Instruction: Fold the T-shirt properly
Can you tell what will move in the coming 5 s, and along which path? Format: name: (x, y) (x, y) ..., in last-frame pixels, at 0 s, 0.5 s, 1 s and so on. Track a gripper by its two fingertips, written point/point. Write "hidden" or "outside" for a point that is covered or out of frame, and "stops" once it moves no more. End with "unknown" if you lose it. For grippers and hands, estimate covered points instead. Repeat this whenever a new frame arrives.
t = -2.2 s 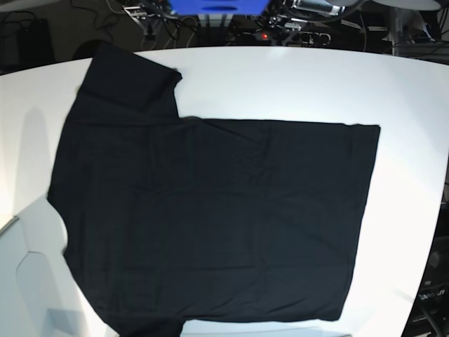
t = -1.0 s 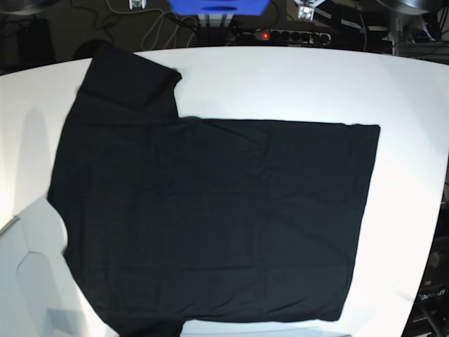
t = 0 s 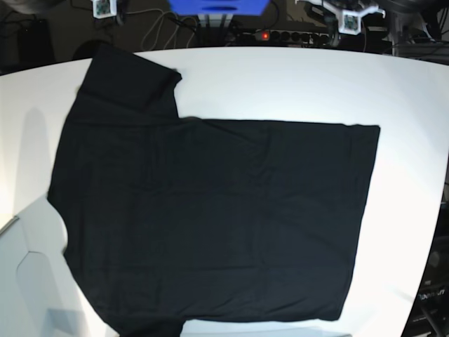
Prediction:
robot's left gripper: (330, 40)/(330, 40) (358, 66)/(339, 64) (367, 100)/(346, 99) (374, 116)/(347, 118) (395, 121)/(372, 127) (388, 120)/(366, 127) (388, 124)/(367, 131) (384, 126)/(371, 131) (380, 131)/(369, 135) (380, 122)/(369, 125) (375, 127)/(374, 127)
robot's right gripper: (124, 23)/(123, 23) (114, 45)/(107, 46) (105, 68)/(91, 69) (110, 80)/(84, 81) (109, 82)/(83, 83) (109, 83)/(83, 83) (109, 83)/(83, 83) (109, 82)/(83, 83) (98, 82)/(72, 82) stops

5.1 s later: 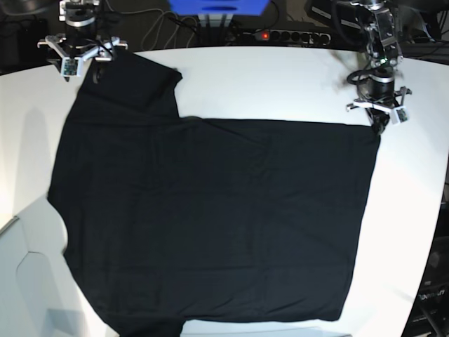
black T-shirt: (198, 208) (198, 207) (198, 207) (199, 206) (199, 204) (206, 196) (207, 191) (208, 185) (210, 181) (212, 182) (214, 197)
robot's left gripper: (375, 127)/(374, 127) (375, 122)/(374, 123) (374, 119)/(373, 120) (374, 119)/(373, 119) (374, 118)/(373, 118) (384, 106)/(383, 106) (381, 97)/(380, 97) (380, 88)/(380, 88) (394, 91)/(393, 91) (396, 107)/(396, 108) (395, 131)/(394, 131)
robot's right gripper: (98, 81)/(72, 80) (100, 76)/(73, 74) (102, 72)/(77, 71) (109, 76)/(91, 76) (90, 73)/(89, 73) (94, 81)/(93, 81) (91, 73)/(89, 73) (89, 62)/(87, 62) (88, 62)/(87, 62) (86, 91)/(85, 91) (85, 139)/(83, 139)

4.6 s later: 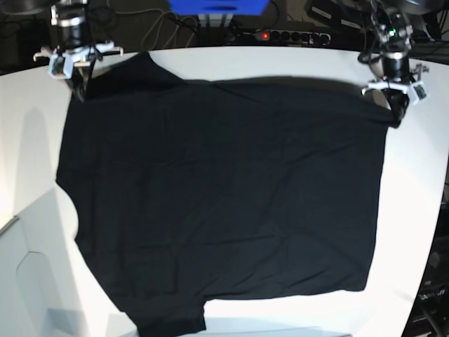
black T-shirt: (213, 183) (214, 201) (217, 213) (218, 218) (218, 219) stops
robot's left gripper: (397, 113)/(396, 113) (392, 132)/(392, 133) (392, 156)/(391, 156) (396, 175)/(396, 175) (390, 187)/(389, 188) (385, 195)/(385, 196) (388, 193)/(380, 197) (393, 168)/(372, 177) (396, 150)/(377, 161) (382, 154)/(376, 157) (379, 154)/(378, 155)
robot's right gripper: (85, 99)/(84, 99) (84, 151)/(82, 151) (92, 198)/(91, 198) (101, 220)/(100, 220) (105, 237)/(104, 237) (107, 235)/(106, 235) (110, 235)/(97, 235) (107, 220)/(85, 221) (103, 201)/(81, 202) (82, 191)/(61, 191) (70, 183)/(47, 181)

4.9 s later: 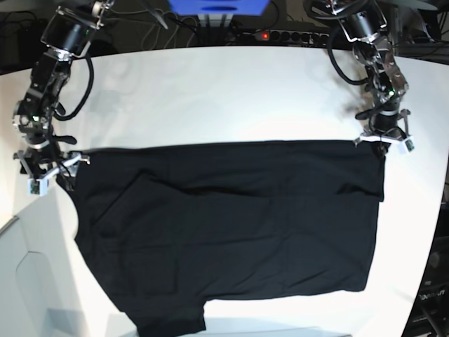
black T-shirt: (218, 222) (218, 222) (217, 221) (214, 209) (216, 236) (216, 207) (214, 183) (215, 174) (215, 165) (217, 158) (219, 155)
robot's left gripper: (379, 154)/(378, 155) (379, 154)/(378, 154) (379, 154)/(379, 154) (382, 144)/(381, 145) (400, 176)/(399, 177) (392, 141)/(391, 141) (388, 113)/(387, 113) (383, 93)/(382, 93) (372, 89)/(371, 89) (384, 77)/(383, 77) (384, 76)/(382, 77)
robot's right gripper: (73, 189)/(49, 187) (75, 171)/(54, 169) (63, 169)/(61, 169) (52, 174)/(50, 173) (44, 218)/(42, 218) (55, 162)/(52, 162) (58, 118)/(55, 118) (62, 90)/(60, 90) (63, 87)/(60, 87) (65, 83)/(62, 83) (64, 83)/(62, 83)

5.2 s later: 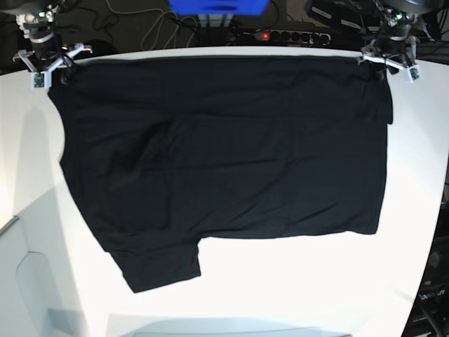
robot's left gripper: (390, 73)/(376, 79) (410, 70)/(396, 77) (423, 110)/(408, 119) (412, 169)/(395, 176) (407, 209)/(387, 217) (394, 214)/(374, 222) (385, 211)/(365, 218) (387, 214)/(367, 221) (381, 214)/(369, 218) (375, 215)/(374, 215) (373, 217)/(372, 217)
robot's right gripper: (69, 83)/(56, 84) (69, 101)/(53, 102) (83, 154)/(66, 156) (105, 226)/(90, 227) (99, 245)/(82, 243) (103, 236)/(86, 234) (97, 230)/(90, 229) (97, 229)/(94, 228) stops

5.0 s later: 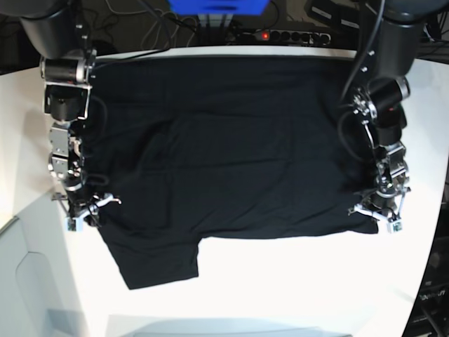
black T-shirt: (219, 154) (218, 153) (218, 152) (218, 152) (218, 152) (218, 152) (218, 152) (217, 150) (218, 144) (216, 132) (215, 119)
robot's left gripper: (373, 217)/(372, 217) (373, 212)/(373, 212) (377, 215)/(376, 215) (377, 211)/(376, 211) (377, 211)/(376, 211) (377, 211)/(376, 211) (377, 211)/(376, 211) (378, 211)/(377, 212) (383, 213)/(382, 213) (391, 182)/(390, 182) (401, 154)/(400, 154)
robot's right gripper: (99, 227)/(96, 227) (79, 226)/(76, 225) (84, 235)/(81, 234) (88, 223)/(85, 223) (96, 231)/(80, 229) (103, 227)/(87, 225) (96, 226)/(94, 226) (82, 234)/(81, 234) (75, 222)/(73, 222) (80, 196)/(79, 196) (69, 182)/(68, 182)

